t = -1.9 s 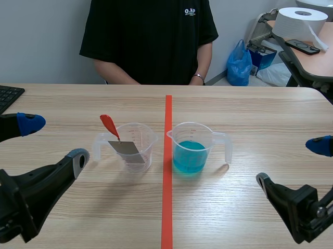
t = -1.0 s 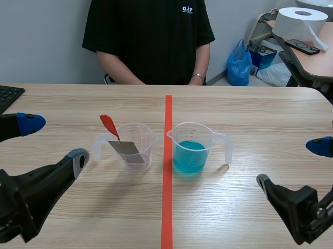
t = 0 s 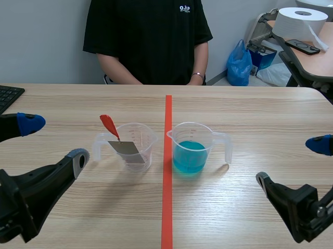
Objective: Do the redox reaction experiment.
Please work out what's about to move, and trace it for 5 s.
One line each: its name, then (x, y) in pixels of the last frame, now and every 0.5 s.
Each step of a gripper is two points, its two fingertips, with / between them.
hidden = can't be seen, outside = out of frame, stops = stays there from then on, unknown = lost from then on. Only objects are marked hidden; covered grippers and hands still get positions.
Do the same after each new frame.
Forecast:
metal plate with red clip: (124, 143) (124, 143) (124, 143) (124, 143) (124, 143) (124, 143) (124, 143) (124, 143) (124, 141) (125, 140) (125, 128)
robot's left gripper: (42, 124)/(80, 150) (37, 125)/(77, 152) (3, 209)/(17, 222) outside outside outside outside outside stops
robot's right gripper: (262, 174)/(308, 144) (260, 169)/(306, 139) (251, 170)/(293, 134) (215, 167)/(251, 123) (186, 163)/(220, 112) (154, 144)/(186, 90) (115, 147)/(145, 100) (107, 136)/(136, 97) (108, 132)/(133, 98) (112, 122)/(126, 104) (116, 108)/(117, 107)

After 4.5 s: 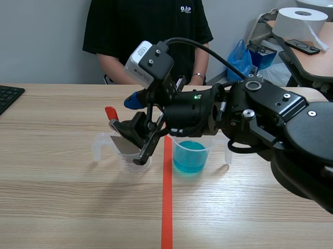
metal plate with red clip: (125, 140) (125, 128) (125, 117) (124, 105) (156, 75) (179, 61) (195, 58) (196, 61) (197, 65) stops
robot's left gripper: outside outside outside outside outside outside outside outside outside outside (78, 110)/(78, 110)
robot's right gripper: (112, 122)/(126, 104) (116, 108)/(117, 107) (114, 106)/(115, 105) (111, 66)/(112, 65) (142, 8)/(143, 7) (192, 2)/(193, 1) (193, 2)/(194, 1) (196, 10)/(197, 9) (196, 11)/(197, 10) stops

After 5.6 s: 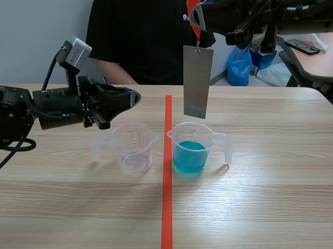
metal plate with red clip: (197, 66) (197, 66) (197, 66) (197, 66) (197, 66) (197, 66) (197, 66) (195, 72) (192, 81) (189, 90) (190, 104)
robot's left gripper: (137, 96)/(137, 96) (164, 99)/(164, 99) (166, 95)/(166, 95) (166, 96)/(166, 96) (166, 96)/(166, 96) (166, 96)/(166, 96) (151, 96)/(151, 96) (44, 125)/(44, 125) outside outside outside
robot's right gripper: (195, 13)/(196, 12) (195, 13)/(196, 12) (195, 13)/(196, 12) (195, 13)/(196, 12) (195, 13)/(196, 12) (195, 13)/(196, 12) (195, 13)/(196, 12) (195, 13)/(196, 12) (196, 15)/(197, 15) (188, 40)/(189, 40) (186, 68)/(187, 68)

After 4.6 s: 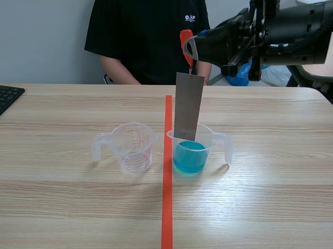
metal plate with red clip: (188, 92) (191, 107) (194, 121) (195, 127) (195, 127) (195, 127) (195, 125) (195, 112) (192, 95) (196, 78) (199, 68)
robot's right gripper: (188, 45)/(188, 44) (187, 73)/(187, 73) (193, 92)/(193, 91) (193, 92)/(193, 91) (193, 92)/(194, 92) (193, 92)/(194, 92) (193, 92)/(194, 91) (195, 75)/(196, 74) (192, 51)/(192, 50) (202, 11)/(202, 11) (202, 11)/(202, 10)

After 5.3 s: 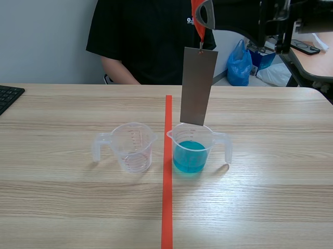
robot's left gripper: outside outside (90, 120)/(90, 120) (134, 108)/(134, 108) (157, 118)/(157, 118) (170, 117)/(170, 117) (172, 106)/(172, 106) (172, 106)/(172, 106) (172, 106)/(172, 106) (168, 109)/(168, 109) (77, 126)/(77, 126)

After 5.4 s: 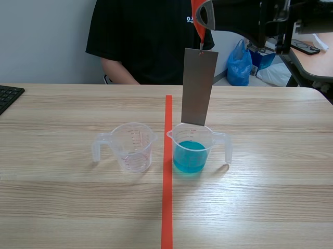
metal plate with red clip: (200, 69) (202, 72) (204, 79) (197, 103) (192, 119) (191, 123) (190, 127) (189, 128) (191, 125) (193, 106) (194, 92)
robot's right gripper: (201, 12)/(202, 11) (204, 16)/(205, 15) (207, 29)/(207, 29) (197, 58)/(197, 58) (190, 90)/(191, 90) (187, 93)/(188, 93) (187, 93)/(188, 93) (187, 93)/(188, 93) (187, 92)/(187, 92) (190, 66)/(190, 66) (192, 35)/(193, 35)

